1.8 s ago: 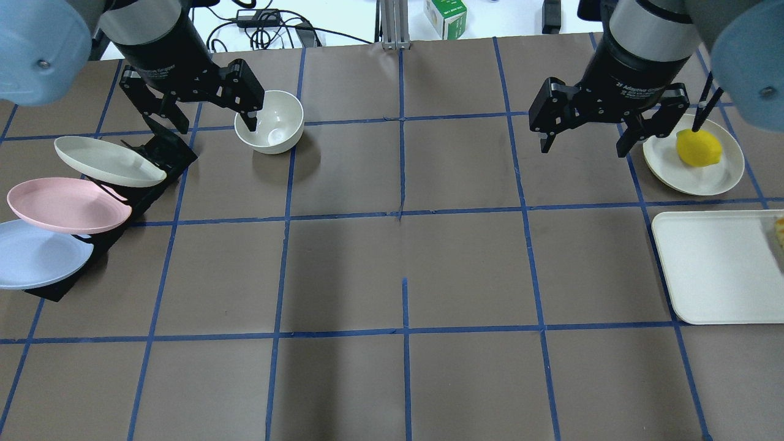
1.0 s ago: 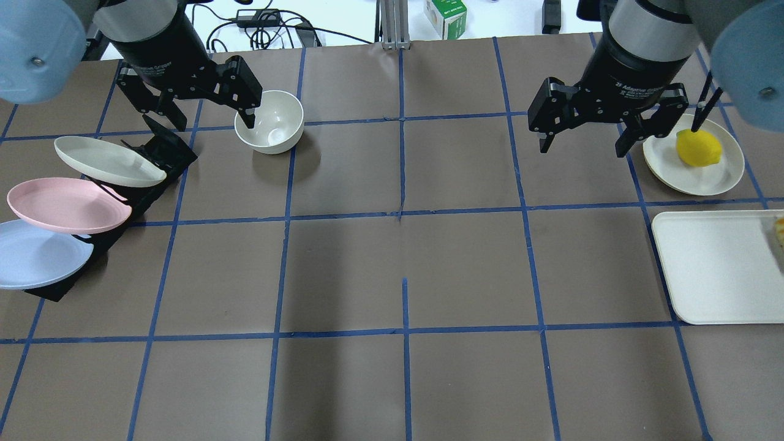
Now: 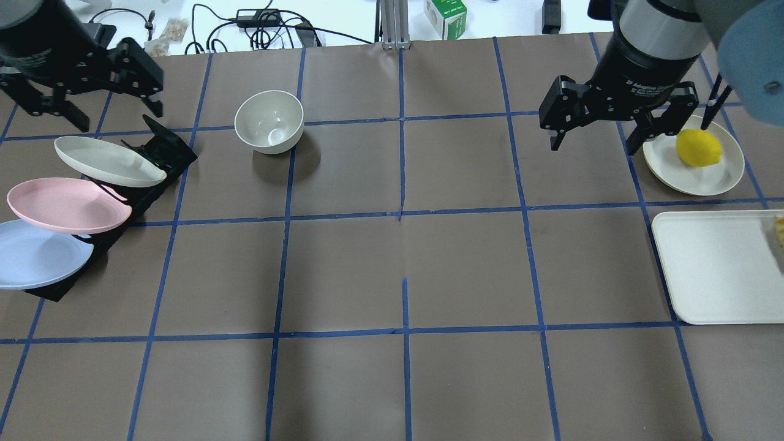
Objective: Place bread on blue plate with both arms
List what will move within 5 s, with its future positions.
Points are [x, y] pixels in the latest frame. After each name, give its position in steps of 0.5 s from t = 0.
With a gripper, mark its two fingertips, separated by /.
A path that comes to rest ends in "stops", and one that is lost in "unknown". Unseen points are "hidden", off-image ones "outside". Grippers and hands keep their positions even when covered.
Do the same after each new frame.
blue plate: [32, 255] [32, 255] [32, 255] [32, 255] [32, 255] [32, 254] [16, 254] hidden [4, 186] [61, 156] [233, 134]
ridged yellow bread: [782, 234] [782, 234] [782, 234] [782, 234] [782, 234] [782, 234] [782, 234] [782, 234] [782, 235] hidden [782, 201]
robot's left gripper: [95, 131]/[162, 117] outside/[42, 127] outside outside outside outside outside outside outside outside [190, 153]/[190, 153]
robot's right gripper: [556, 146]/[626, 150] [633, 149]/[701, 154] [748, 167]/outside outside outside outside outside outside outside outside outside

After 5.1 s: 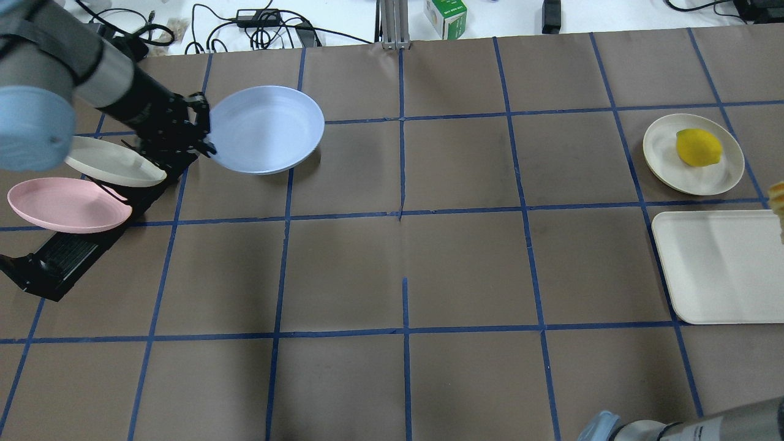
blue plate: [265, 130] [367, 163] [396, 189] [402, 196] stops
ridged yellow bread: [782, 201] [728, 202] [631, 191] [551, 173] [468, 164] [414, 175] [402, 192] [395, 198] stops
robot's left gripper: [219, 156]/[219, 156] [329, 192]/[329, 192] [362, 213]/[362, 213] [335, 205]/[358, 189] [272, 162]/[319, 140] [212, 144]/[273, 127] [195, 162]/[260, 145] stops
robot's right gripper: outside [730, 194]/[737, 194] [631, 181]/[637, 181] [550, 163]/[556, 163] [464, 151]/[470, 151] [413, 162]/[418, 162] [403, 183]/[408, 183] [394, 190]/[399, 191] [380, 185]/[413, 186] [393, 156]/[437, 160] [464, 121]/[516, 127]

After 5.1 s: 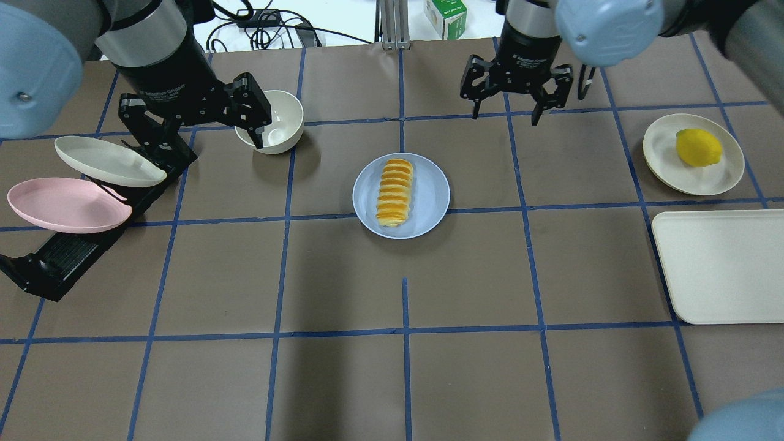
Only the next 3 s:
robot's right gripper: [478, 117]/[533, 124] [560, 113]/[629, 122] [569, 132]/[641, 141] [547, 150]/[618, 156] [543, 160]/[615, 165] [543, 161]/[614, 166] [538, 165]/[608, 171]

